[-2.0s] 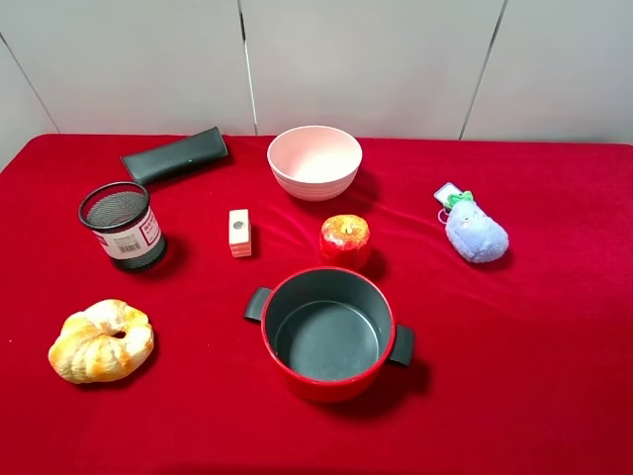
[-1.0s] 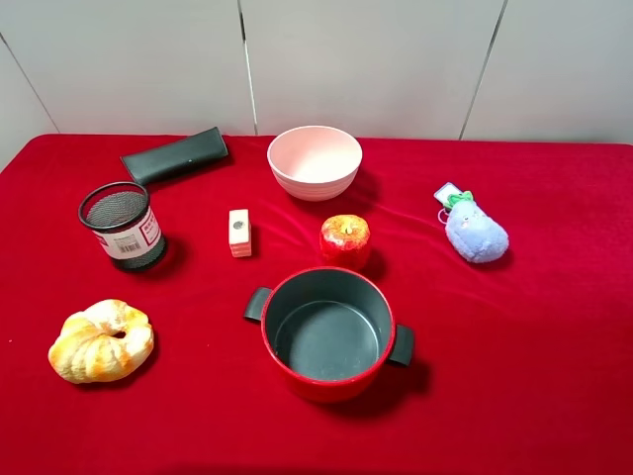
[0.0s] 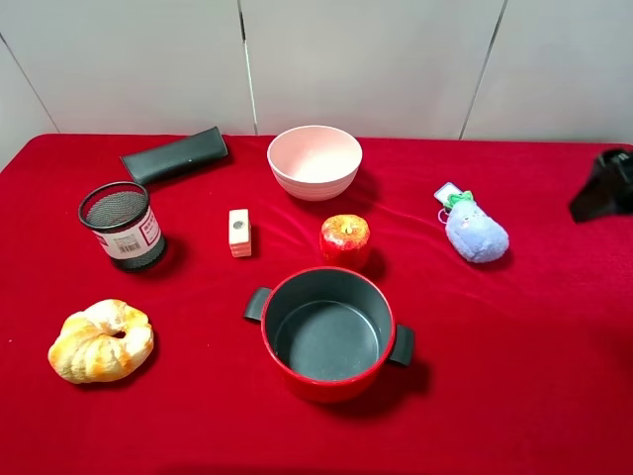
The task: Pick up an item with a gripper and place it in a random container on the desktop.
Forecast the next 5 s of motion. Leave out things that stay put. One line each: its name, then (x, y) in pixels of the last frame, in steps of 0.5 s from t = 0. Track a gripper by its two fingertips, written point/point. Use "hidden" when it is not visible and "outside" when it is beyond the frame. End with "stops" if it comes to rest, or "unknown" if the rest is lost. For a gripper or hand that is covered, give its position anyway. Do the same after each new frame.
lavender plush toy with green leaves: (475, 229) (475, 229) (475, 229) (475, 229) (475, 229) (479, 225) (487, 217) (495, 209) (496, 182) (479, 147) (409, 116)
black robot gripper: (575, 220)/(625, 210) (527, 220)/(581, 208) (480, 220)/(538, 205) (458, 237)/(513, 224) (460, 247)/(497, 237) (471, 243)/(493, 234) (479, 234)/(500, 225) (486, 225)/(508, 216) (486, 197)/(510, 188) (469, 163)/(496, 153) (399, 133)/(426, 123)

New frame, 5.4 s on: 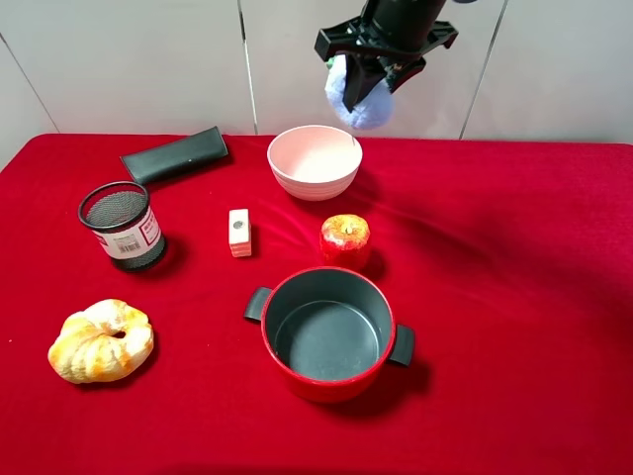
lavender plush toy with green leaves: (358, 93) (337, 113) (322, 134) (325, 155) (326, 163) (323, 166) stops
black robot gripper: (349, 111)/(375, 101) (329, 127)/(351, 119) (315, 145)/(334, 138) (319, 167)/(337, 158) (311, 177)/(346, 164) (301, 172)/(353, 157) (307, 152)/(363, 138) (317, 107)/(385, 97) outside outside outside

